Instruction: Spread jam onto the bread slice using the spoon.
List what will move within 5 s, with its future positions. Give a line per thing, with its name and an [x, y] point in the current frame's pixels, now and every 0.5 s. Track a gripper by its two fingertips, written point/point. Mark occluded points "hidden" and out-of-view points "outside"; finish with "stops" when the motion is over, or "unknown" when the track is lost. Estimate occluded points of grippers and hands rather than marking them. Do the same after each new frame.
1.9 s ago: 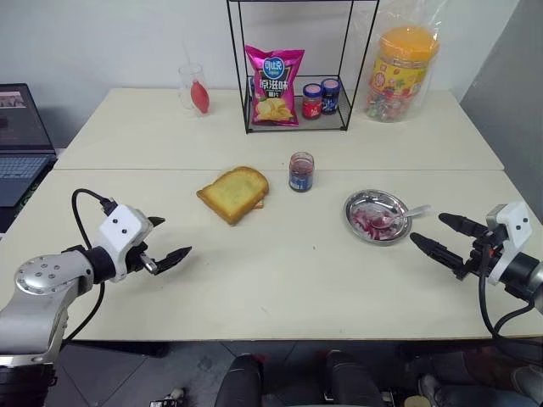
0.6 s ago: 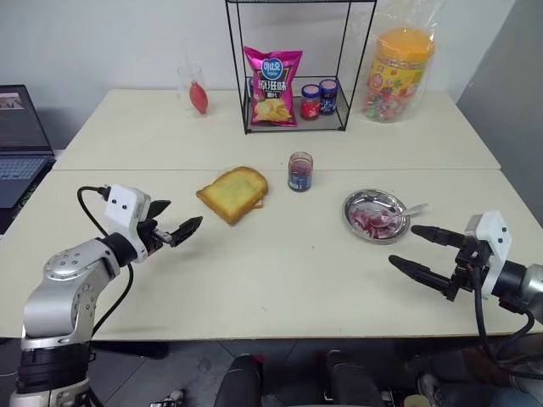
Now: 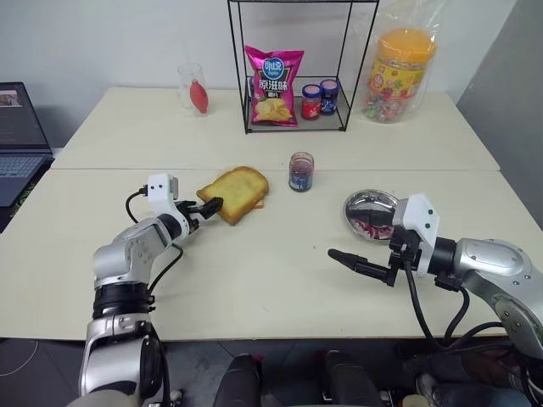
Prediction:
toasted bread slice: [233, 194] [233, 194] [235, 192] [242, 202] [274, 257] [278, 268] [275, 264] stops
left gripper: [204, 206]/[223, 199] [211, 202]/[221, 192] [215, 202]/[216, 190] [216, 197]/[219, 190] [256, 236]/[259, 232] [261, 239]/[267, 241] [256, 230]/[265, 239] [239, 214]/[255, 234] [270, 211]/[278, 252] [286, 216]/[291, 262] [288, 219]/[294, 264]
right gripper: [350, 214]/[328, 252] [349, 219]/[330, 256] [349, 220]/[332, 257] [358, 217]/[339, 254] [360, 250]/[346, 292] [362, 260]/[349, 304] [363, 262]/[351, 307] [379, 245]/[361, 283] [438, 215]/[411, 218] [435, 211]/[416, 200] [414, 209]/[404, 195]

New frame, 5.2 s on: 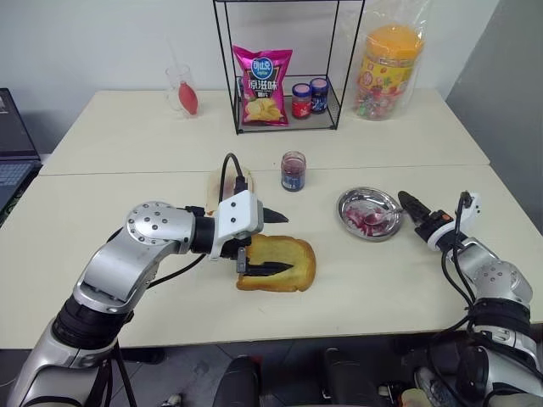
metal spoon: [391, 214] [397, 207] [407, 196] [324, 128] [301, 139] [296, 157] [295, 164] [298, 161] [300, 155] [300, 151] [300, 148]
left gripper: [289, 220]/[294, 265] [280, 216]/[288, 258] [267, 208]/[281, 247] [230, 187]/[256, 216] [227, 177]/[258, 201] [224, 177]/[256, 200] [223, 178]/[254, 200] [223, 178]/[254, 201] [223, 177]/[253, 200] stops
right gripper: [406, 208]/[400, 192] [409, 197]/[405, 187] [421, 183]/[417, 175] [335, 102]/[332, 92] [301, 120]/[298, 113] [294, 140]/[290, 134] [295, 150]/[291, 144] [302, 148]/[299, 140] [304, 141]/[301, 133] [306, 138]/[302, 130] [307, 135]/[303, 127]

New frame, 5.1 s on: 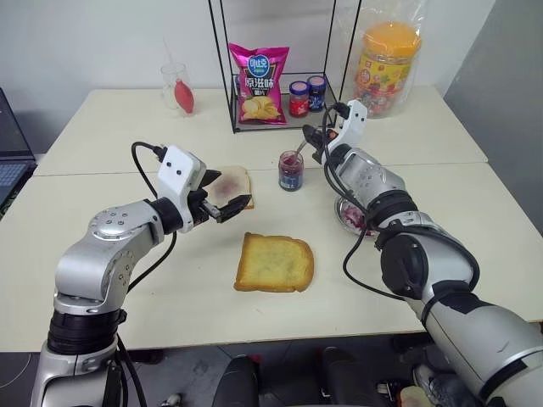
metal spoon: [300, 148] [301, 148] [303, 147] [306, 141] [310, 132] [289, 165] [267, 235] [270, 240] [273, 241] [276, 242] [300, 232]
left gripper: [222, 173]/[252, 196] [224, 173]/[254, 197] [226, 173]/[255, 196] [228, 171]/[257, 194] [230, 168]/[258, 192] [214, 211]/[237, 244] [211, 254]/[229, 294] [221, 255]/[238, 295] [221, 251]/[238, 291] [221, 247]/[238, 287] [225, 252]/[240, 293]
right gripper: [307, 134]/[304, 126] [309, 135]/[306, 127] [313, 135]/[310, 127] [319, 128]/[315, 119] [325, 118]/[322, 109] [298, 145]/[294, 137] [263, 213]/[258, 211] [264, 218]/[259, 220] [272, 219]/[267, 218] [279, 220]/[276, 216] [305, 213]/[302, 208]

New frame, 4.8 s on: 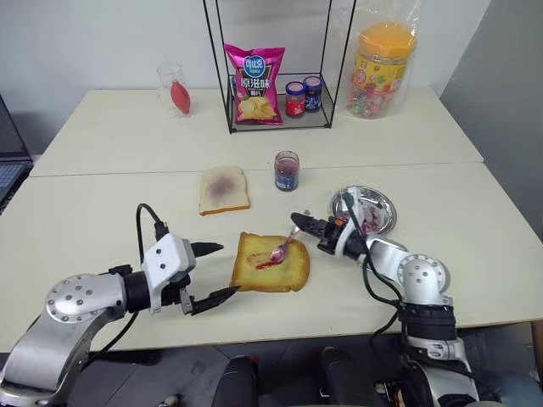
metal spoon: [289, 238] [291, 235] [284, 245] [307, 243] [305, 237] [303, 231] [323, 222] [381, 201] [389, 200] [384, 205] [378, 210]
left gripper: [224, 247]/[241, 286] [226, 258]/[241, 299] [228, 262]/[242, 303] [230, 260]/[245, 302] [233, 254]/[247, 296] [236, 248]/[250, 291] [261, 229]/[276, 270] [315, 205]/[328, 247] [336, 199]/[349, 242] [342, 196]/[356, 239] [349, 193]/[362, 236]
right gripper: [294, 220]/[291, 215] [296, 216]/[293, 210] [290, 225]/[287, 220] [314, 224]/[310, 218] [314, 217]/[310, 211] [314, 210]/[310, 204] [334, 203]/[330, 197] [397, 189]/[392, 181] [405, 190]/[399, 180] [399, 194]/[392, 181] [393, 198]/[384, 181]

